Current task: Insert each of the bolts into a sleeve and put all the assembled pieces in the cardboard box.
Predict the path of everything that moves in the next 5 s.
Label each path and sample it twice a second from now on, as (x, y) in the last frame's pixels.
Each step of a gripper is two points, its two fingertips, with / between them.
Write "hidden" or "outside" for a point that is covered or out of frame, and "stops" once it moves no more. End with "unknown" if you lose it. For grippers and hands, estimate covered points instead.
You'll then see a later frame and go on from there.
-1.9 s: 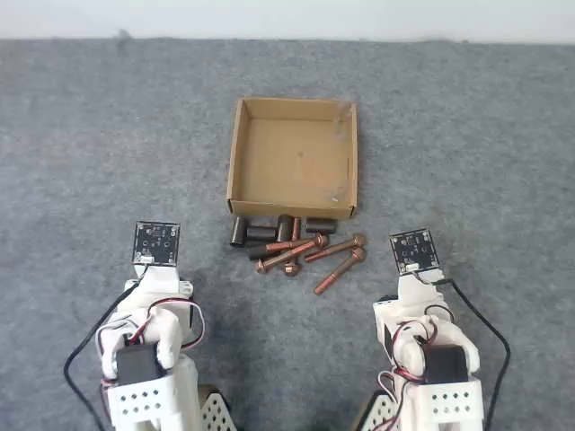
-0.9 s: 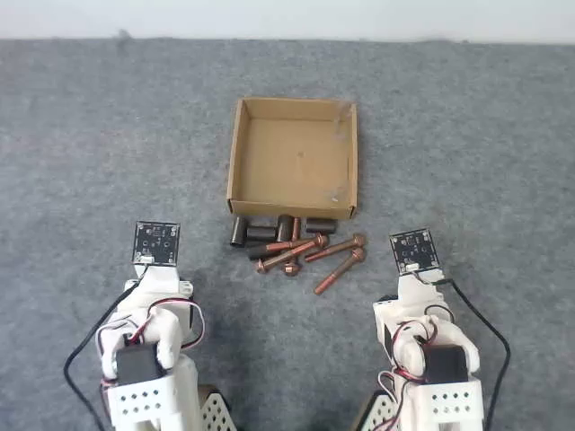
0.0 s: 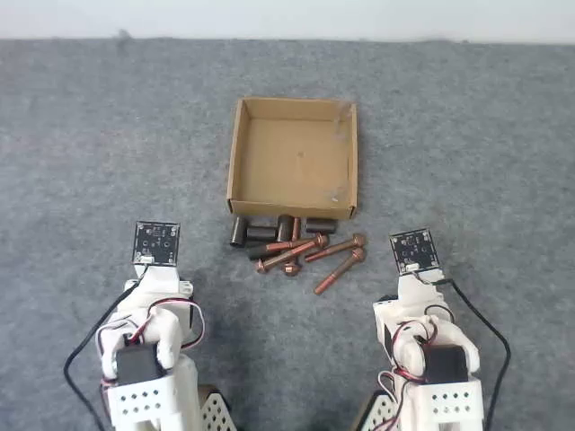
left gripper: (164, 261)/(170, 261) (149, 231)/(154, 230) (131, 210)/(136, 210) (126, 201)/(131, 201) (124, 185)/(130, 184) (148, 212)/(155, 210) (165, 243)/(171, 241) (156, 243)/(162, 242) (147, 239)/(154, 237) (139, 235)/(145, 233) (134, 232)/(141, 230)
right gripper: (402, 286)/(407, 284) (402, 286)/(407, 284) (402, 286)/(407, 284) (402, 286)/(407, 284) (402, 286)/(407, 284) (410, 280)/(416, 279) (404, 262)/(410, 261) (373, 253)/(379, 251) (330, 242)/(340, 237) (287, 230)/(301, 224) (255, 226)/(273, 217)

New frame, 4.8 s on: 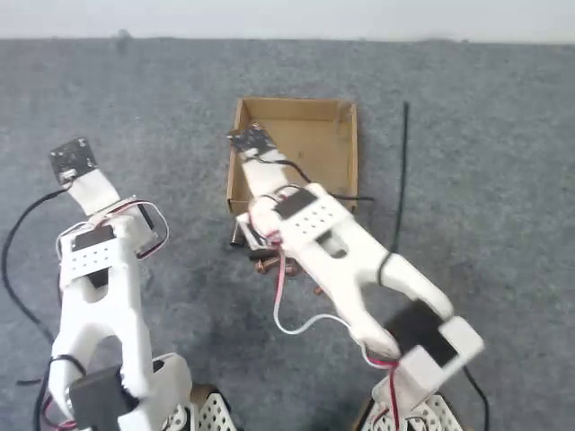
black sleeve: (239, 231) hidden hidden hidden hidden hidden hidden (314, 215) (351, 220) (408, 258) hidden
left gripper: (134, 233)/(140, 230) (135, 232)/(141, 229) (137, 232)/(143, 229) (137, 232)/(143, 229) (137, 232)/(143, 229) (137, 232)/(143, 229) (137, 232)/(143, 229) (137, 232)/(143, 229) (138, 232)/(144, 229) (143, 229)/(149, 228) (155, 225)/(162, 224)
right gripper: (261, 224)/(278, 215) (245, 229)/(266, 220) (229, 234)/(254, 225) (229, 237)/(253, 229) (231, 238)/(250, 231) (234, 240)/(251, 233) (264, 231)/(281, 225) (294, 222)/(311, 217) (342, 222)/(360, 218) (399, 258)/(417, 258) (442, 278)/(459, 281)

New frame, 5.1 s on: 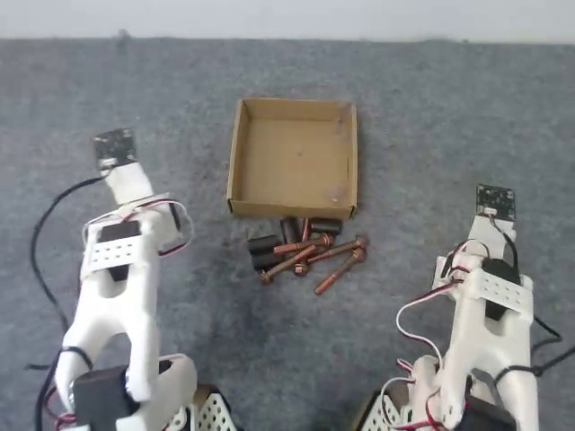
copper bolt: (304, 244) hidden hidden hidden hidden hidden hidden hidden hidden hidden (193, 257)
copper bolt: (287, 264) hidden hidden hidden (287, 264) (287, 264) (287, 264) (284, 284) stops
copper bolt: (304, 247) hidden hidden hidden (302, 247) (302, 247) (303, 251) (303, 267) stops
copper bolt: (338, 251) (338, 251) (338, 251) (337, 248) (337, 248) (336, 251) (338, 252) (347, 267) stops
copper bolt: (341, 271) (341, 271) (341, 271) (341, 271) (341, 271) (341, 271) (341, 271) (347, 282) stops
left gripper: (158, 224)/(165, 223) (219, 232)/(230, 237) (281, 240)/(294, 252) (294, 237)/(309, 252) (297, 233)/(311, 251) (301, 233)/(313, 249) (307, 238)/(313, 246) (307, 245)/(314, 252) (268, 226)/(277, 231) (231, 236)/(241, 238) (195, 245)/(205, 245)

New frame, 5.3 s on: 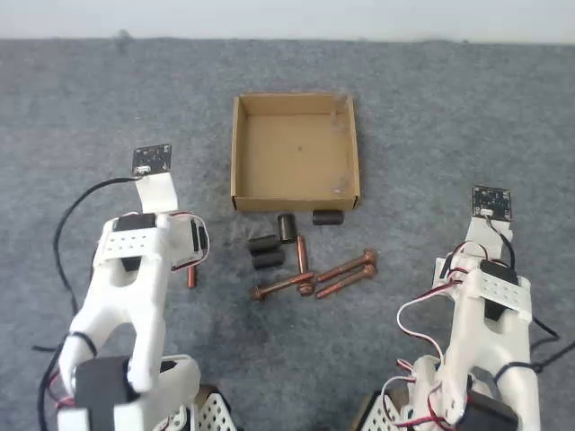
black sleeve: hidden hidden hidden hidden hidden hidden (356, 154) (348, 178) (318, 214) (289, 230) (289, 231)
copper bolt: (192, 257) (191, 256) (190, 257) (186, 260) (185, 262) (185, 262) (184, 262) (184, 260) (185, 258) (193, 242) (211, 206)
left gripper: (187, 248)/(198, 248) (186, 253)/(197, 253) (184, 254)/(196, 254) (180, 256)/(191, 256) (179, 257)/(190, 257) (179, 256)/(190, 256) (179, 256)/(190, 256) (179, 254)/(190, 254) (180, 252)/(190, 252) (187, 235)/(198, 235) (205, 195)/(216, 195)
right gripper: (448, 282)/(465, 286) (448, 282)/(465, 286) (446, 273)/(463, 276) (440, 251)/(458, 252) (413, 218)/(431, 218) (380, 184)/(399, 182) (347, 149)/(367, 145) (339, 175)/(359, 170) (309, 213)/(329, 206) (280, 230)/(299, 221) (280, 231)/(299, 222)

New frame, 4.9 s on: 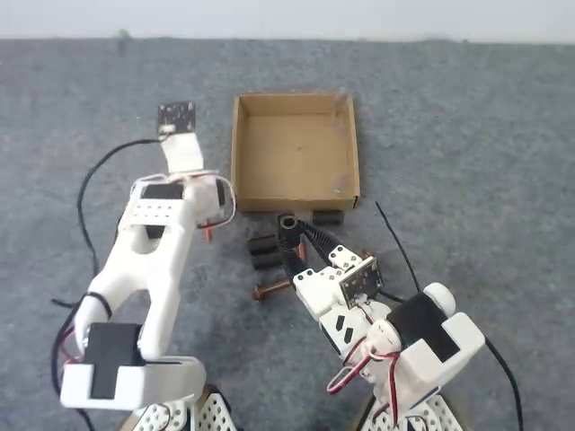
black sleeve: (289, 231) (289, 233) (287, 233) (277, 243) (276, 244) (276, 244) (276, 244) (277, 244) (279, 243) (281, 241) (283, 239)
copper bolt: (207, 213) (230, 177) (238, 171) (247, 185) (253, 196) (264, 205) (264, 207) (265, 210) (270, 218) (274, 227) (278, 229)
left gripper: (200, 203)/(211, 203) (225, 163)/(236, 164) (231, 154)/(245, 155) (239, 171)/(255, 171) (244, 183)/(261, 181) (255, 189)/(272, 189) (255, 191)/(272, 192) (255, 195)/(273, 197) (260, 204)/(278, 206) (265, 214)/(283, 216) (268, 217)/(289, 219)
right gripper: (280, 231)/(299, 222) (280, 233)/(299, 224) (279, 234)/(298, 224) (268, 243)/(286, 232) (267, 244)/(285, 233) (267, 244)/(285, 233) (267, 244)/(285, 233) (268, 244)/(286, 233) (270, 243)/(288, 233) (272, 241)/(290, 232) (275, 240)/(293, 231)

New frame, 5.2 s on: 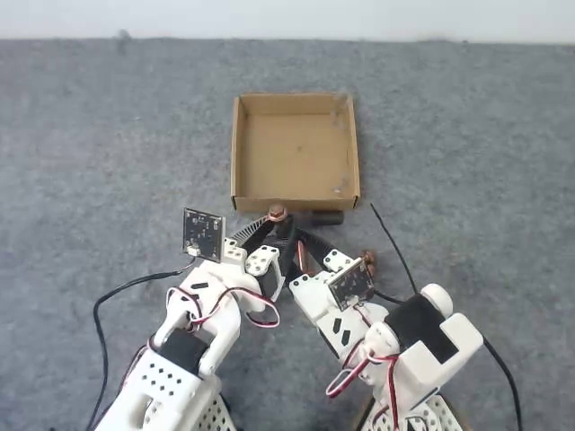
black sleeve: (285, 238) (285, 238) (285, 238) (285, 239) (285, 239) (313, 200) (321, 139) (323, 128) hidden hidden hidden
copper bolt: (279, 228) (283, 238) (284, 240) (285, 241) (285, 241) (314, 203) (323, 143) (326, 133) hidden hidden (339, 172)
left gripper: (270, 216)/(292, 218) (270, 218)/(294, 222) (263, 215)/(301, 222) (205, 191)/(242, 187) (165, 209)/(172, 208) (172, 233)/(178, 233) stops
right gripper: (276, 239)/(295, 230) (276, 239)/(295, 230) (276, 239)/(295, 230) (276, 239)/(295, 230) (276, 239)/(295, 230) (303, 198)/(323, 189) (309, 136)/(330, 128) (314, 128)/(333, 121) (317, 133)/(336, 126) (319, 135)/(341, 127) (320, 137)/(346, 128)

